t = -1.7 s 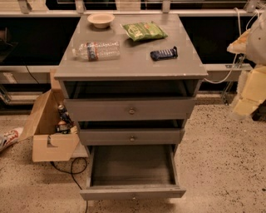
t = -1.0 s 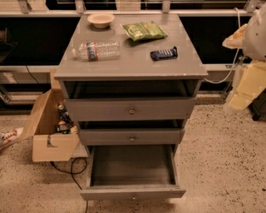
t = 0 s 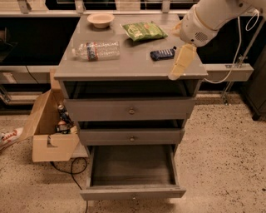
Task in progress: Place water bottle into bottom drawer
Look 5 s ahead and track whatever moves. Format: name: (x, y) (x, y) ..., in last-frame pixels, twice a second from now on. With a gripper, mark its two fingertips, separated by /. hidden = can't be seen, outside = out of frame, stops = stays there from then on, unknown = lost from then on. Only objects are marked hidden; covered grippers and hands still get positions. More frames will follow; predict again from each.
clear plastic water bottle: (97, 51) (97, 51) (97, 51) (97, 51) (97, 51) (97, 51) (97, 51) (97, 51) (97, 51) (95, 52) (90, 53)
robot gripper: (172, 78)/(172, 31) (162, 75)/(161, 31) (152, 72)/(150, 31) (143, 68)/(139, 29) (133, 64)/(129, 26) (124, 62)/(122, 26) (115, 61)/(115, 26) (109, 61)/(110, 27) (106, 63)/(108, 31) (103, 65)/(106, 35) (100, 64)/(103, 42)

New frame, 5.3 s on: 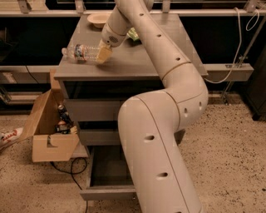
clear plastic water bottle: (86, 54) (91, 44) (104, 34) (112, 42) (121, 54) (131, 69) (142, 83) (145, 97) (149, 110) (154, 120) (157, 131)
robot gripper: (98, 63)/(100, 46) (106, 55)/(108, 35) (121, 48)/(123, 25) (129, 55)/(131, 34) (138, 67)/(139, 47) (147, 80)/(148, 61) (156, 94)/(157, 75) (160, 108)/(160, 89) (163, 121)/(163, 104) (168, 132)/(168, 115) (170, 143)/(170, 127)

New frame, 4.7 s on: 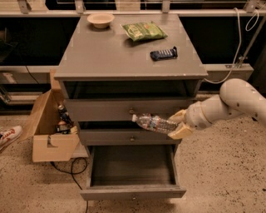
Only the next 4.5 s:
clear plastic water bottle: (156, 124) (157, 135) (159, 146) (160, 154) (158, 157) (153, 163) (146, 165) (143, 168) (143, 173) (144, 179)
robot gripper: (170, 136)/(169, 119) (170, 147)/(170, 131) (171, 159)/(172, 144) (171, 167)/(172, 152) (168, 170)/(169, 156) (163, 175)/(164, 162) (155, 177)/(157, 165) (151, 178)/(154, 165) (153, 181)/(157, 163) (154, 184)/(160, 160)

